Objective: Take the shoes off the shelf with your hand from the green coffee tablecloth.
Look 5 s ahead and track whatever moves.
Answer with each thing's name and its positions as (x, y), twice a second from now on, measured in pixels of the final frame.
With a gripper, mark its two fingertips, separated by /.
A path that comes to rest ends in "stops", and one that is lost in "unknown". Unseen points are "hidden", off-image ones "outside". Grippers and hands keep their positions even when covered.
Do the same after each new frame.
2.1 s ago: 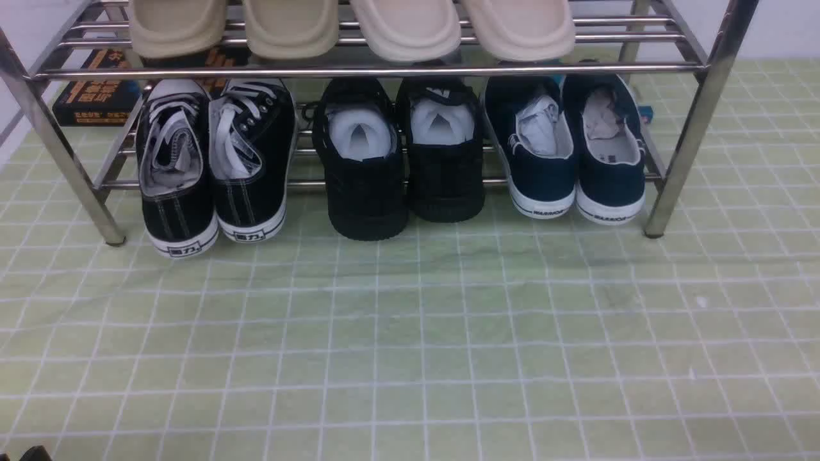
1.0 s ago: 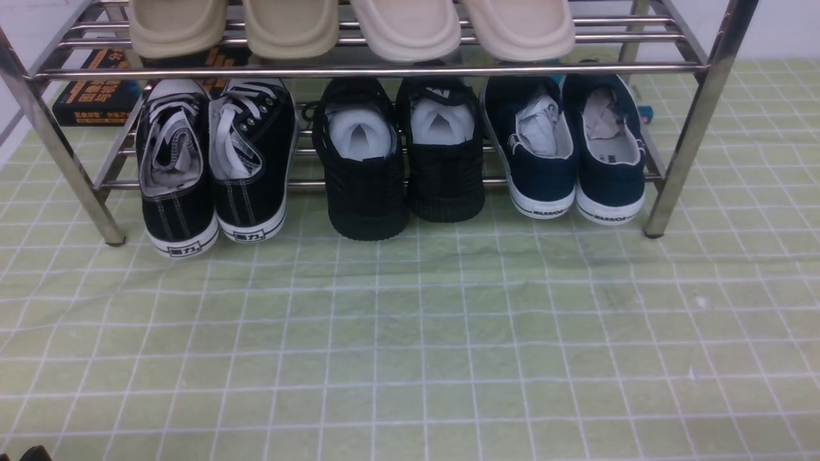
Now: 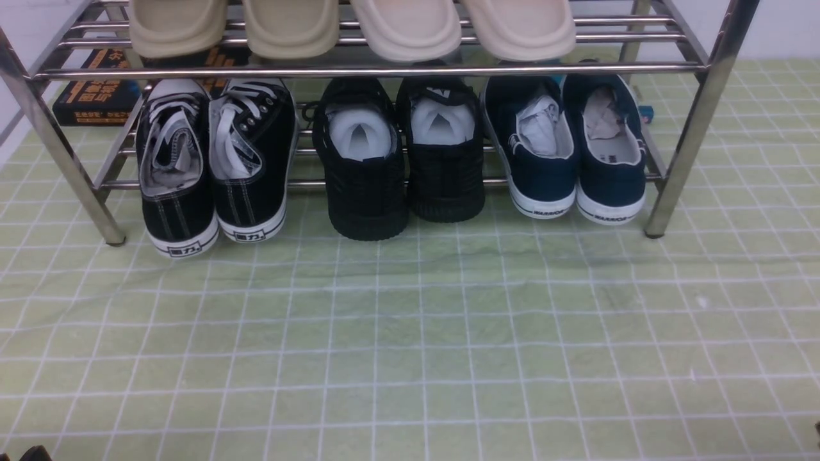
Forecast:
navy slip-on shoe: (532, 143) (532, 143) (532, 143) (532, 143) (532, 143) (532, 143) (538, 143) (546, 142) (547, 155) (574, 163) (610, 160)
navy slip-on shoe: (605, 147) (605, 147) (605, 147) (605, 147) (605, 147) (605, 147) (614, 149) (633, 164) (629, 159) (626, 157) (623, 156)
all-black sneaker: (442, 143) (442, 143) (442, 143) (442, 143) (442, 143) (442, 143) (441, 147) (432, 158) stops
robot's right gripper: outside outside (692, 349)/(694, 350) (638, 230)/(641, 230) (536, 170)/(561, 163) (508, 161)/(539, 149) (524, 156)/(529, 154) (536, 144)/(542, 142) (535, 155)/(540, 154) (546, 154)/(552, 153) (597, 144)/(602, 143)

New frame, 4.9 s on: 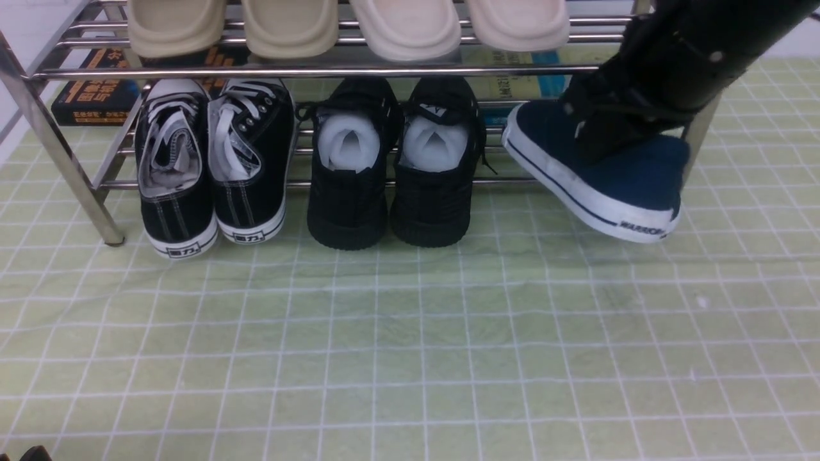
navy slip-on shoe: (596, 170) (669, 118) (577, 402) (493, 401) (514, 373) (505, 361) (490, 364) (465, 376) stops
robot's right gripper: (582, 151)/(588, 149) (661, 102)/(668, 101) (593, 433)/(598, 426) (486, 430)/(493, 425) (502, 377)/(510, 372) (485, 365)/(493, 360) (455, 368)/(464, 364) (420, 414)/(435, 410) (387, 460)/(433, 433) (477, 271)/(495, 248) (682, 361)/(689, 355)

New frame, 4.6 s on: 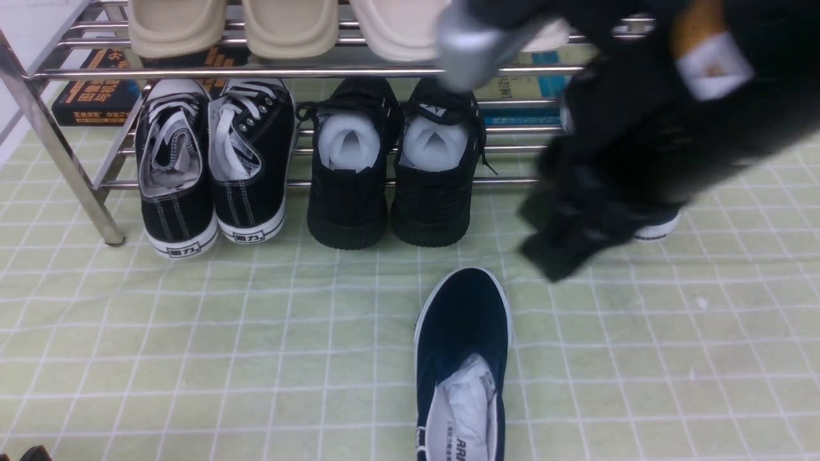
navy slip-on shoe: (623, 156) (623, 156) (623, 156) (623, 156) (623, 156) (623, 156) (633, 164) (692, 181) (659, 342) (627, 357) (609, 359)
robot's right gripper: (529, 225)/(544, 208) (684, 376)/(687, 373) (662, 240)/(663, 240) (619, 185)/(650, 174) (583, 174)/(619, 158) (594, 172)/(615, 162) (618, 171)/(622, 169) (662, 176)/(666, 175) (627, 327)/(631, 325) (597, 348)/(602, 347) (573, 350)/(580, 349)

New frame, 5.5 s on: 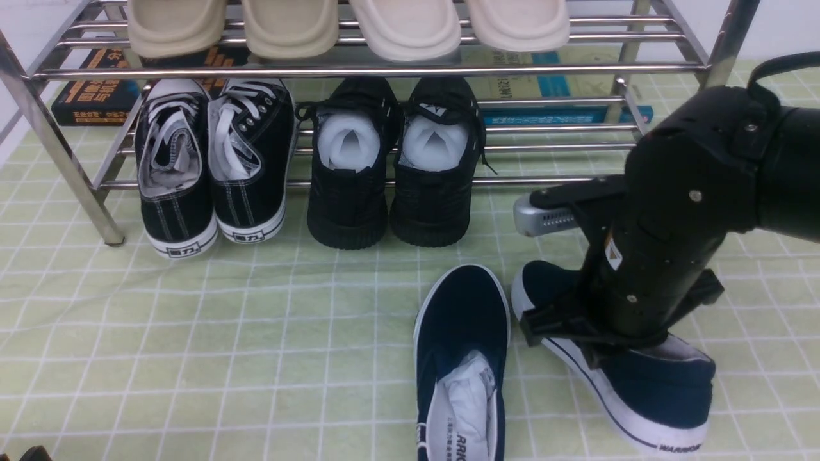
navy slip-on shoe: (614, 357) (582, 368) (574, 371) stops
robot's right gripper: (589, 356)/(598, 354) (574, 386)/(596, 383) (547, 382)/(588, 366) (641, 251)/(641, 251) outside (819, 396)/(819, 395) (816, 403)/(818, 400) (810, 409)/(813, 405) outside outside outside

